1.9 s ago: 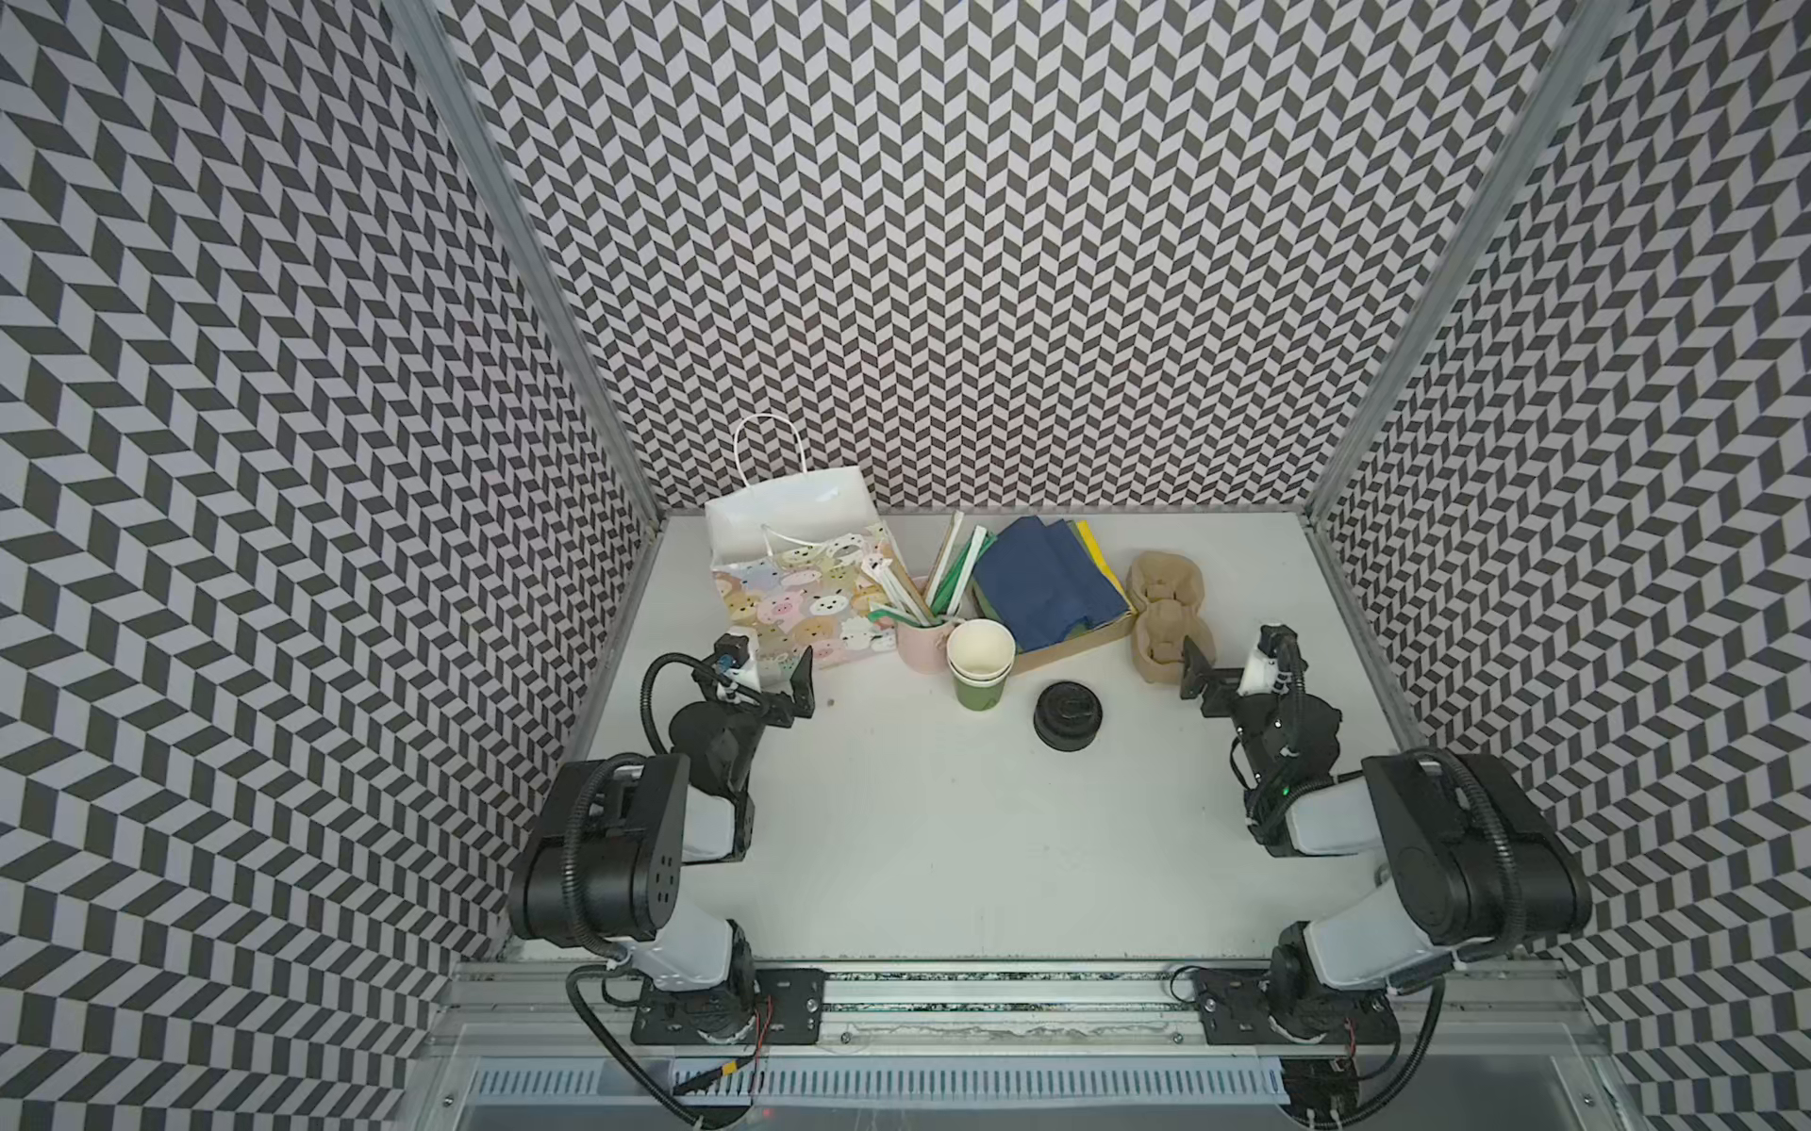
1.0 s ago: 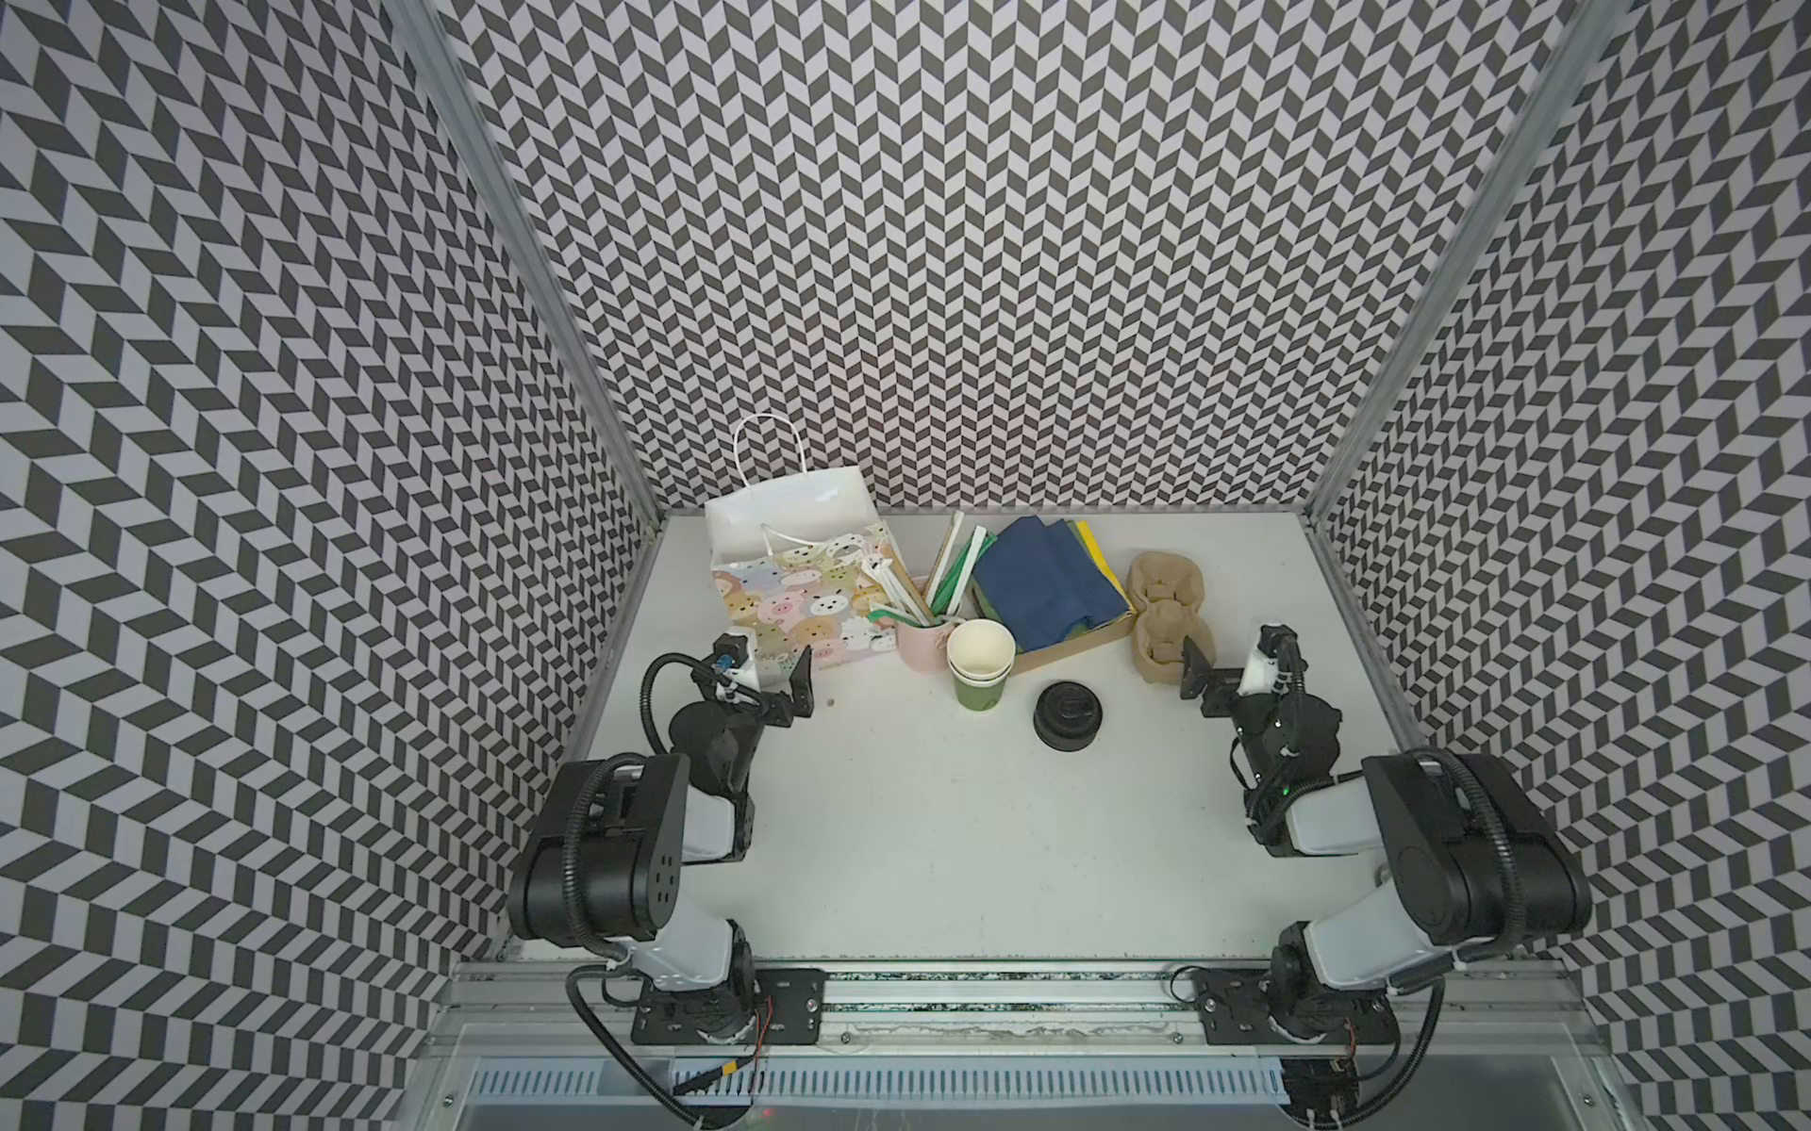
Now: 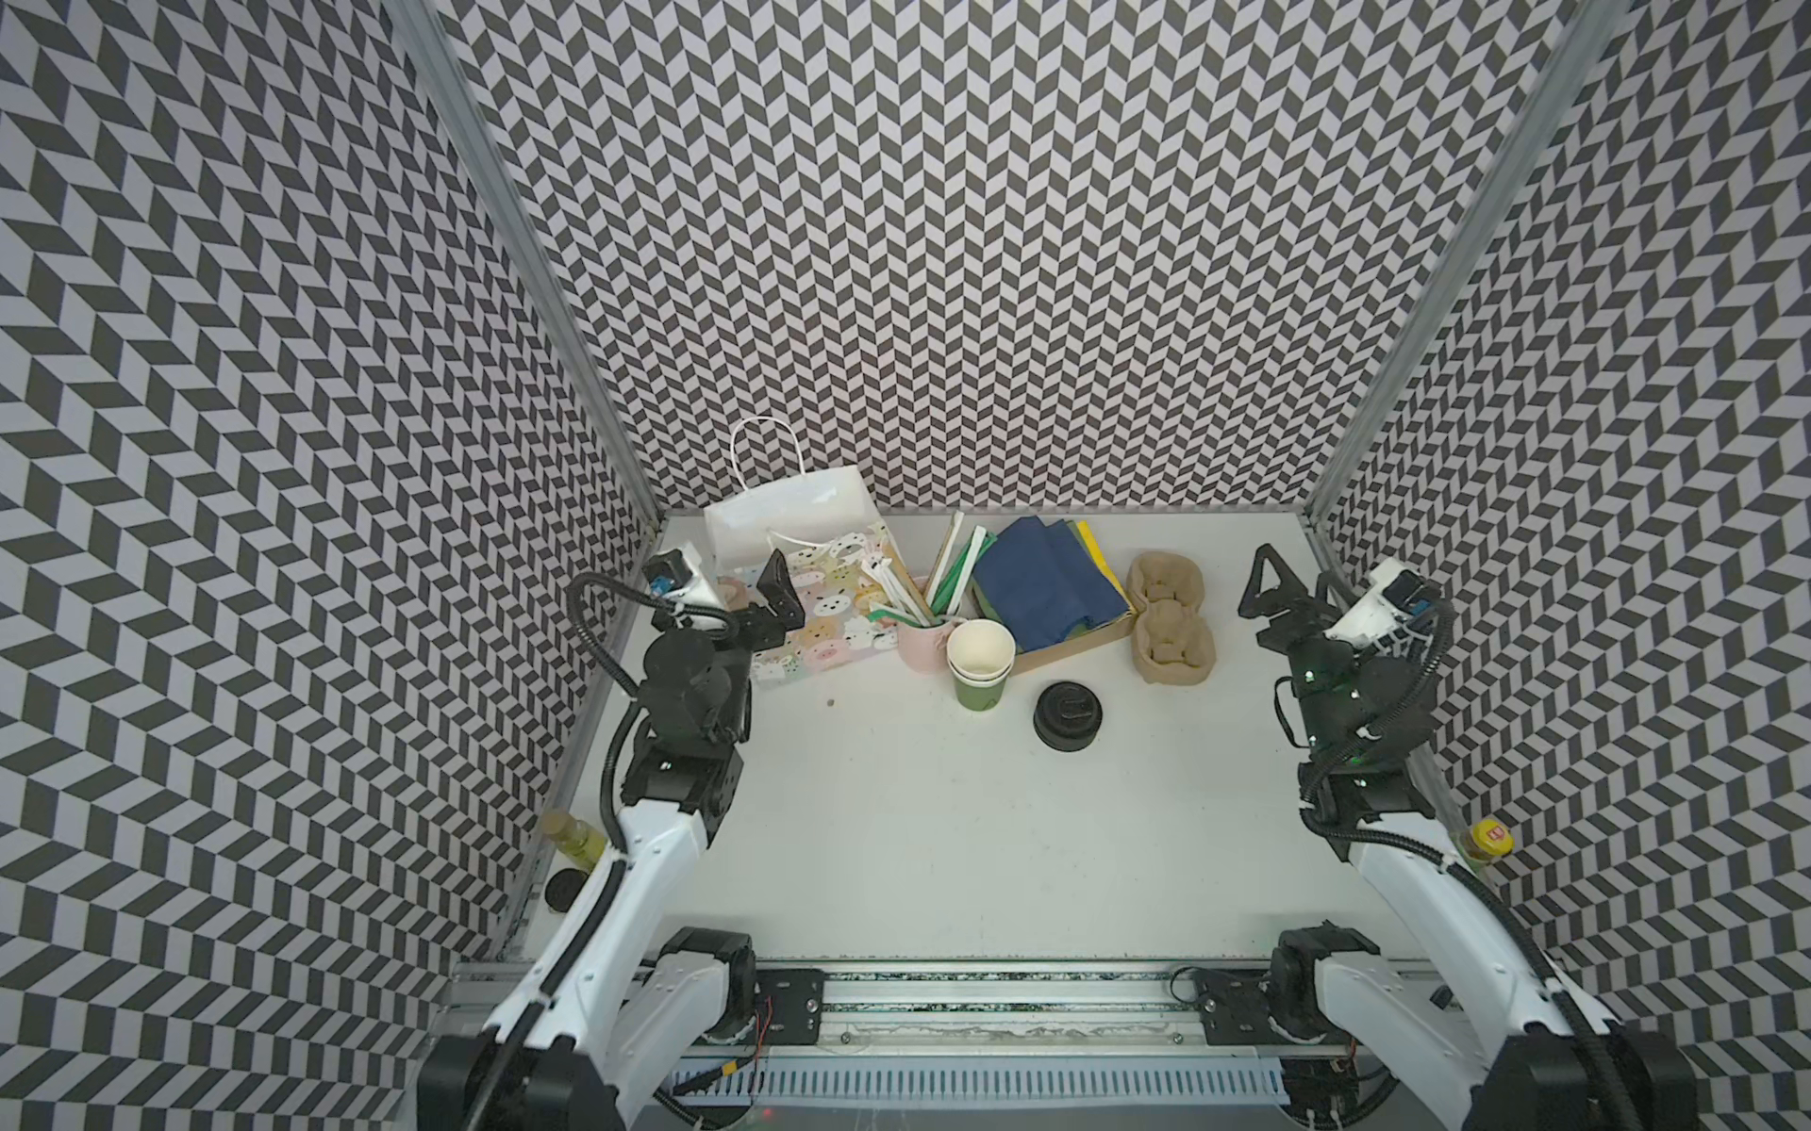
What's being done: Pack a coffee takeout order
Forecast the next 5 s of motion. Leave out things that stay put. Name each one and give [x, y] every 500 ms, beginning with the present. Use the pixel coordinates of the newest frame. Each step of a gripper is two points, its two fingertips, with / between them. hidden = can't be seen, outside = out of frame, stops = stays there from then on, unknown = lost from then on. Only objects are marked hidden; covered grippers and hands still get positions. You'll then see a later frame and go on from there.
green paper cup: [979, 662] [979, 662] [980, 662] [981, 664] [982, 657] [979, 665] [976, 674] [973, 690] stops
green paper cup: [979, 673] [979, 673] [980, 674] [981, 675] [982, 668] [979, 676] [976, 685] [973, 702] stops
left gripper: [685, 546]/[778, 549] [733, 584]/[815, 577] [760, 609]/[835, 599] [771, 626]/[846, 617] [783, 639]/[857, 630] [830, 660]/[895, 655] [884, 675]/[934, 674] [925, 676]/[949, 679] [936, 688]/[953, 690] stops
right gripper: [1262, 546]/[1341, 574] [1114, 580]/[1161, 578] [1042, 608]/[1070, 595] [1021, 633]/[1038, 621] [1005, 643]/[1019, 634] [1003, 650]/[1015, 642] [1001, 660]/[1012, 651] [998, 676]/[1010, 668] [994, 679]/[1006, 671] stops

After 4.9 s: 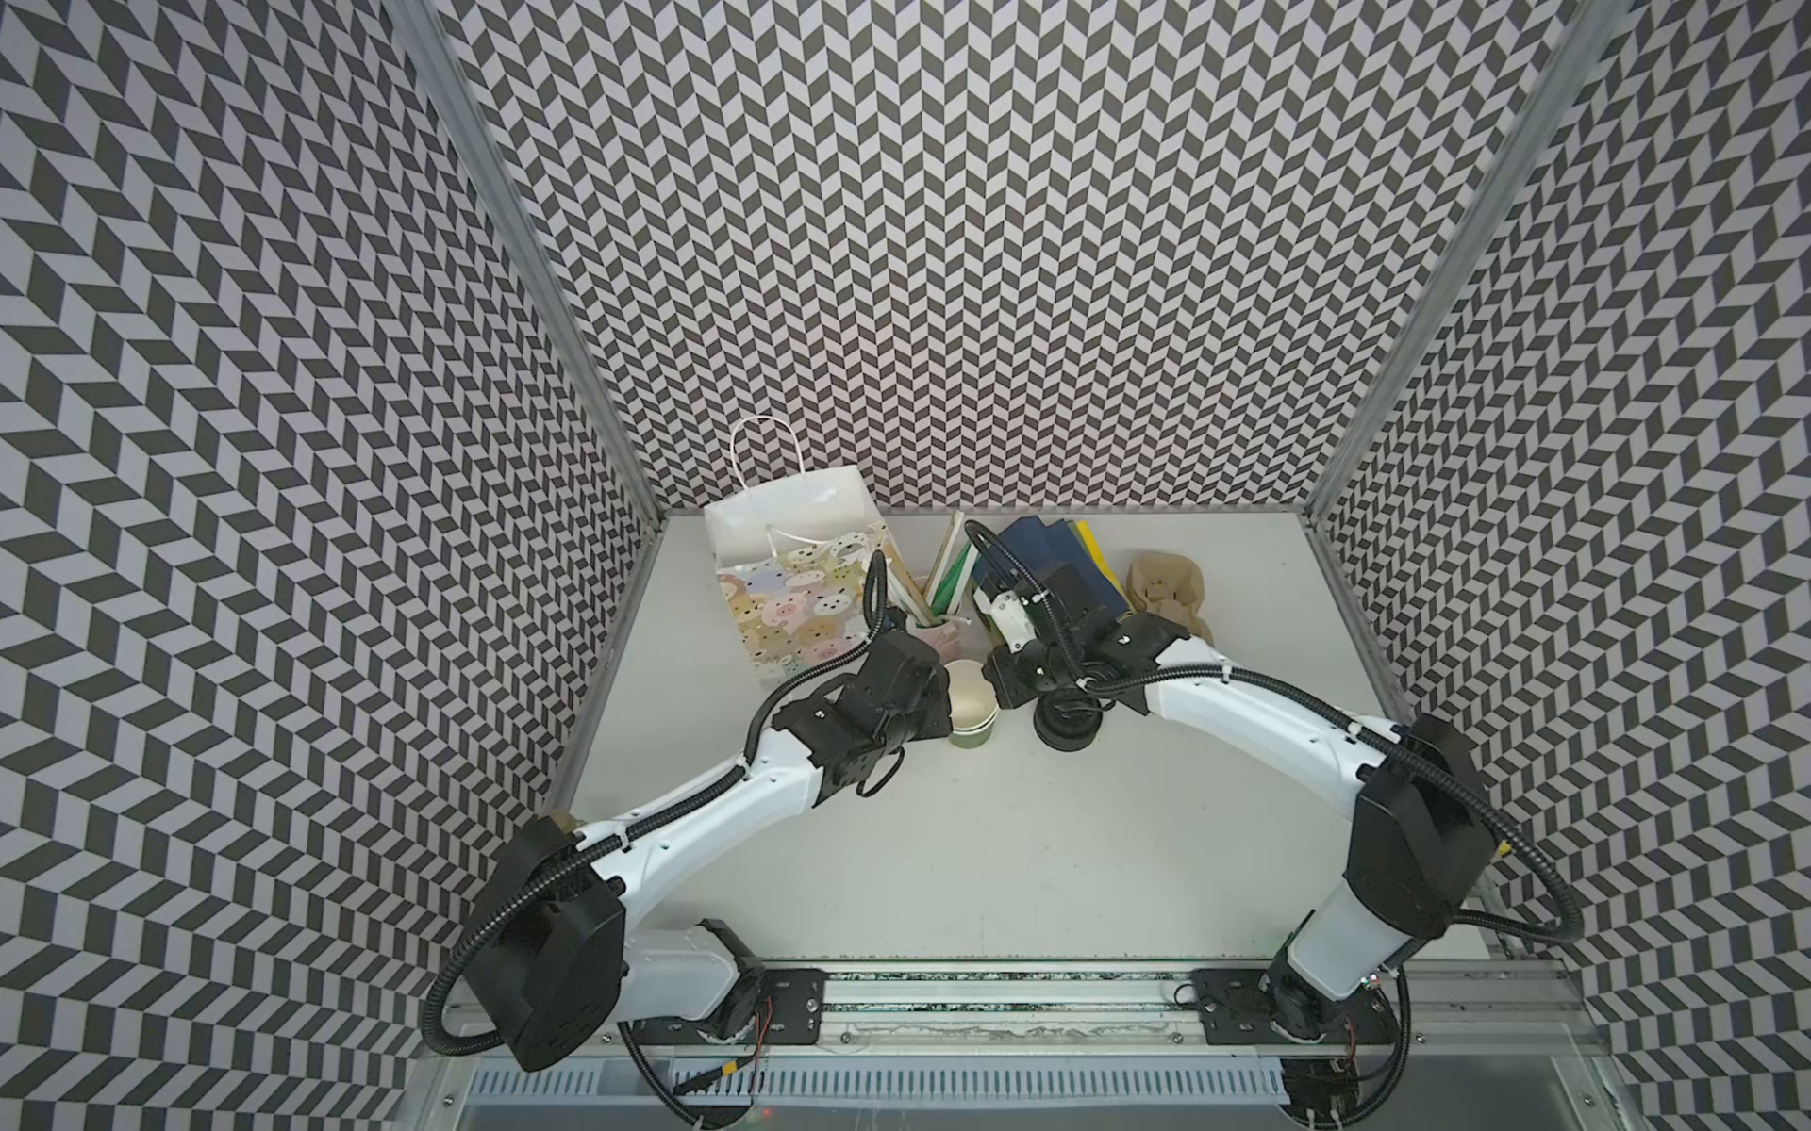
green paper cup: [965, 698] [967, 701] [964, 698] [959, 696] [962, 694] [965, 693] [964, 695] [961, 700] [960, 700] [962, 671] [963, 640]
left gripper: [934, 690]/[948, 693] [936, 695]/[950, 697] [931, 691]/[945, 694] [925, 687]/[940, 690] [928, 684]/[941, 687] [931, 681]/[942, 684] [930, 684]/[941, 687] [928, 688]/[939, 691] [926, 689]/[938, 692] [928, 661]/[942, 663] [929, 631]/[941, 634]

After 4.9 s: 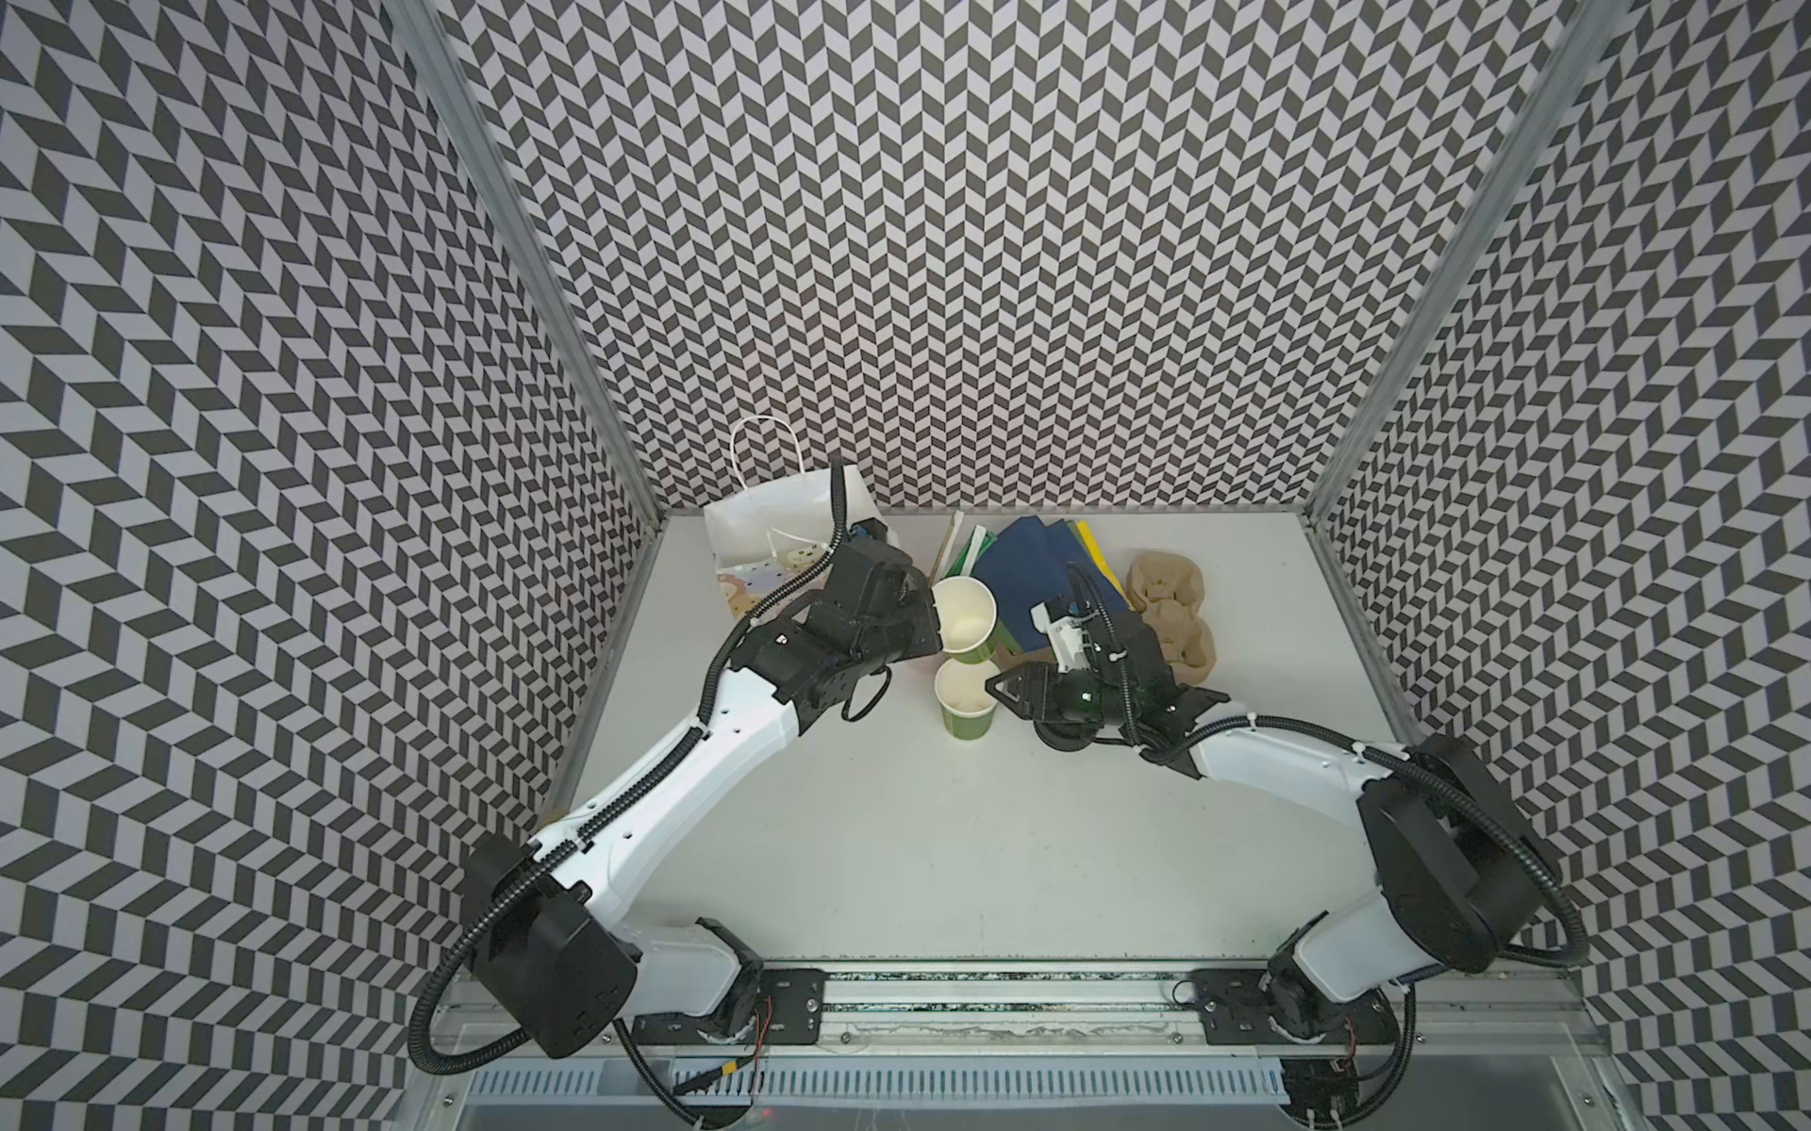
green paper cup: [962, 619] [966, 722] [972, 786] stops
left gripper: [928, 611]/[940, 614] [933, 710]/[947, 714] [942, 766]/[956, 775] [950, 765]/[964, 778] [946, 758]/[967, 769] [925, 739]/[956, 745] [889, 702]/[926, 703] [853, 677]/[897, 673] [855, 672]/[909, 670] [878, 628]/[933, 624] [868, 584]/[924, 576]
right gripper: [985, 687]/[999, 676] [1032, 696]/[1045, 669] [1055, 711]/[1067, 674] [1045, 724]/[1053, 686] [1041, 727]/[1047, 687] [1043, 727]/[1049, 687] [1046, 727]/[1052, 687] [1050, 725]/[1056, 686] [1055, 718]/[1062, 679] [1068, 709]/[1075, 668] [1070, 713]/[1077, 670]

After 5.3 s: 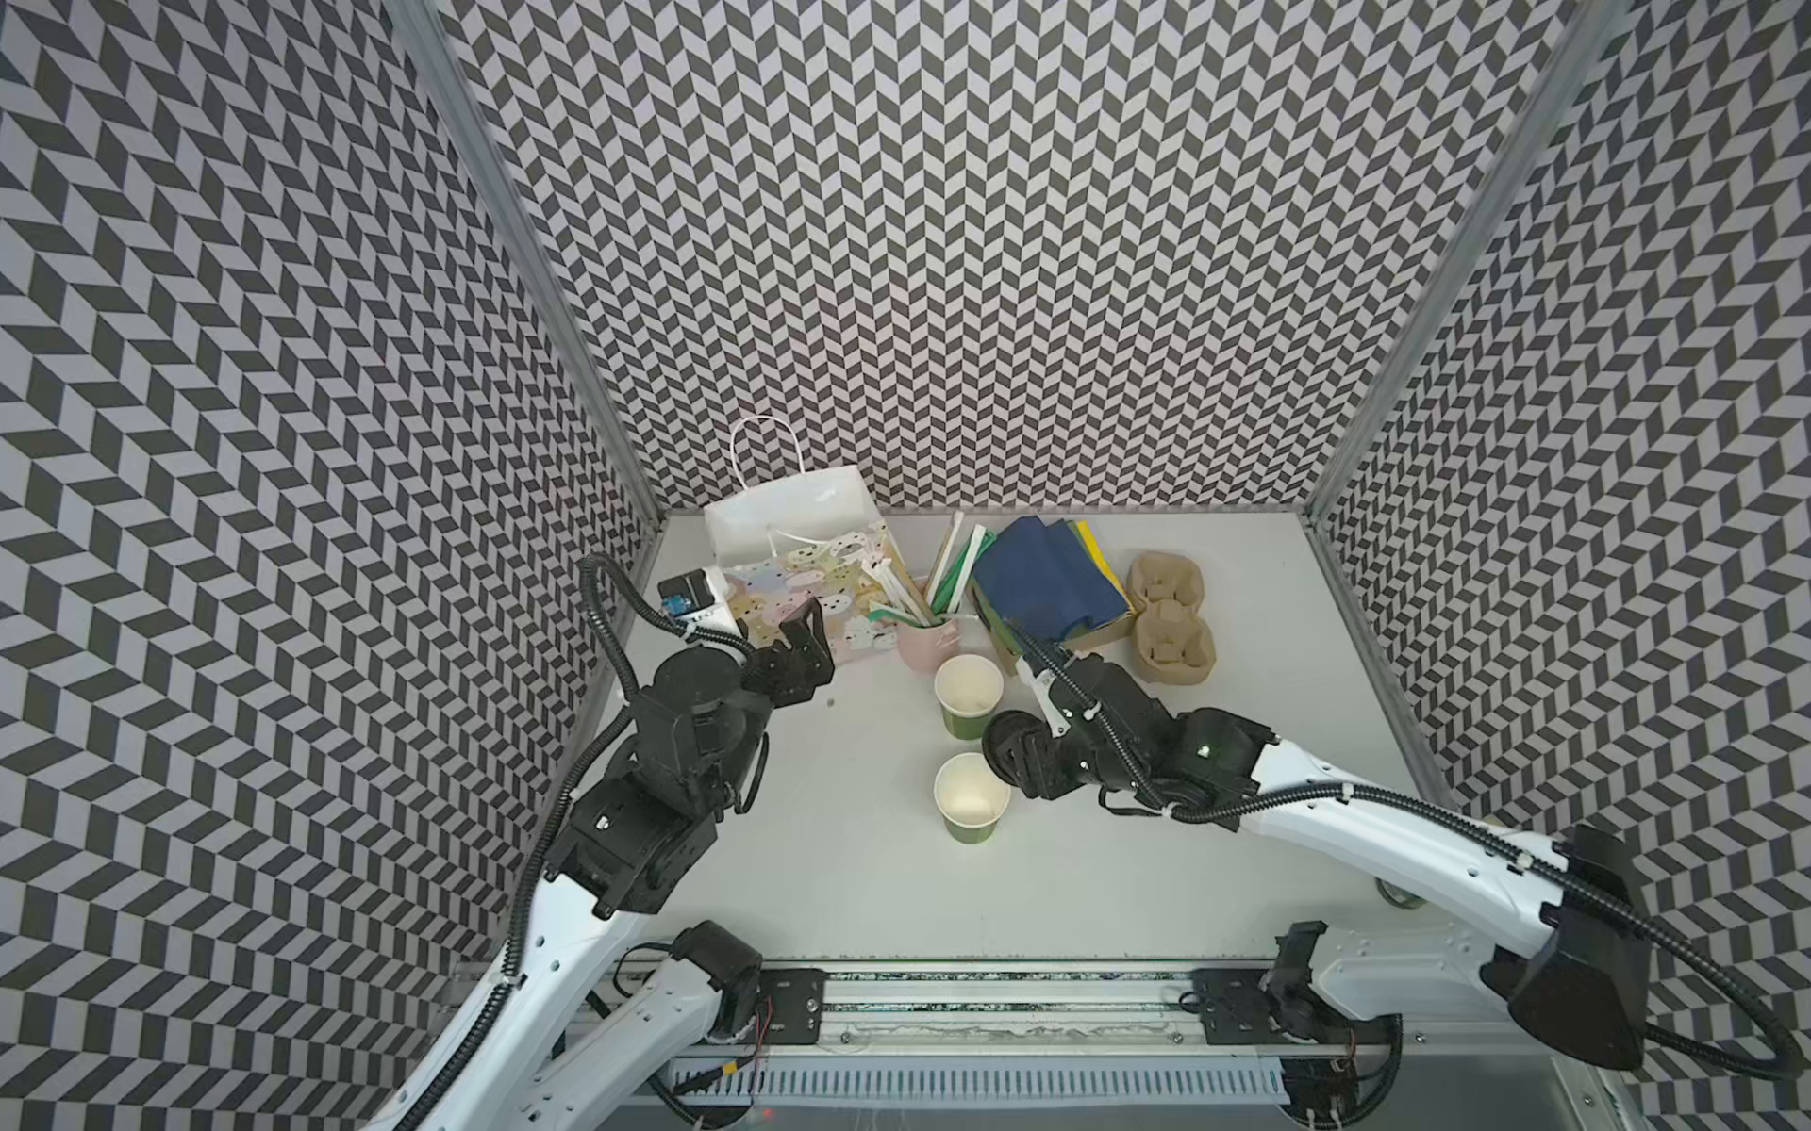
black cup lid: [1019, 749] [973, 789] [970, 789] [965, 786] [959, 780] [955, 776] stops
left gripper: [753, 608]/[818, 599] [744, 636]/[812, 631] [736, 636]/[804, 631] [736, 636]/[804, 631] [742, 641]/[810, 635] [787, 669]/[851, 667] [824, 709]/[882, 715] [858, 746]/[911, 760] stops
right gripper: [1013, 772]/[1027, 727] [962, 811]/[976, 763] [956, 811]/[970, 763] [950, 808]/[965, 760] [945, 803]/[959, 755] [941, 799]/[955, 750] stops

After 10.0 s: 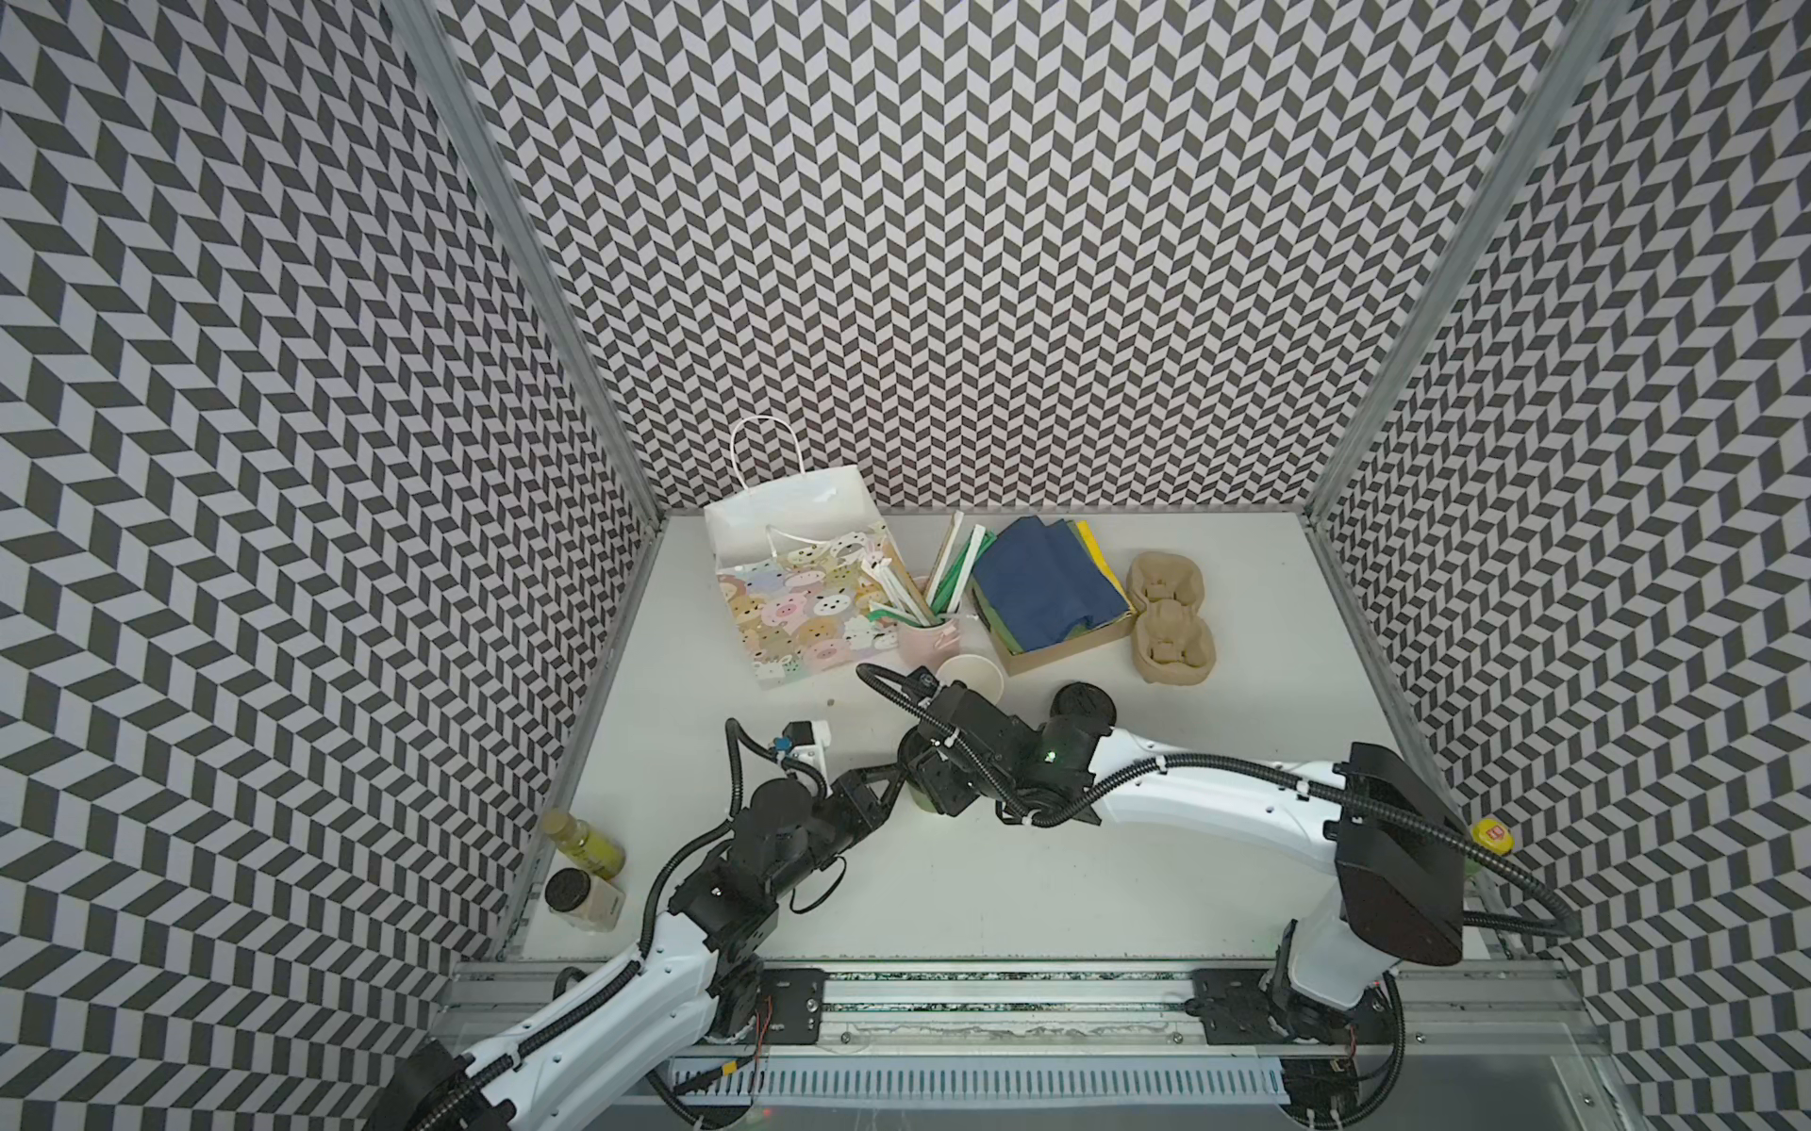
green paper cup: [937, 772] [937, 775] [956, 783] [1008, 794] [1092, 771] [1191, 710] [1211, 707] stops
black cup lid: [937, 761] [937, 763] [956, 772] [1010, 783] [1095, 757] [1201, 695] [1222, 693] stops
left gripper: [857, 766]/[905, 772] [855, 769]/[903, 775] [801, 701]/[855, 681] [824, 724]/[874, 713] [875, 733]/[924, 734] [899, 735]/[950, 740] [903, 735]/[954, 739] [899, 732]/[952, 731] [884, 709]/[939, 703] [852, 658]/[911, 642] [806, 625]/[866, 608]
right gripper: [923, 783]/[940, 735] [923, 786]/[940, 738] [942, 795]/[959, 746] [996, 806]/[1013, 758] [1074, 775]/[1098, 732] [1173, 710]/[1203, 670] [1192, 705]/[1223, 665] [1190, 712]/[1219, 669] [1185, 690]/[1210, 645] [1176, 629]/[1194, 583] [1155, 622]/[1169, 577]

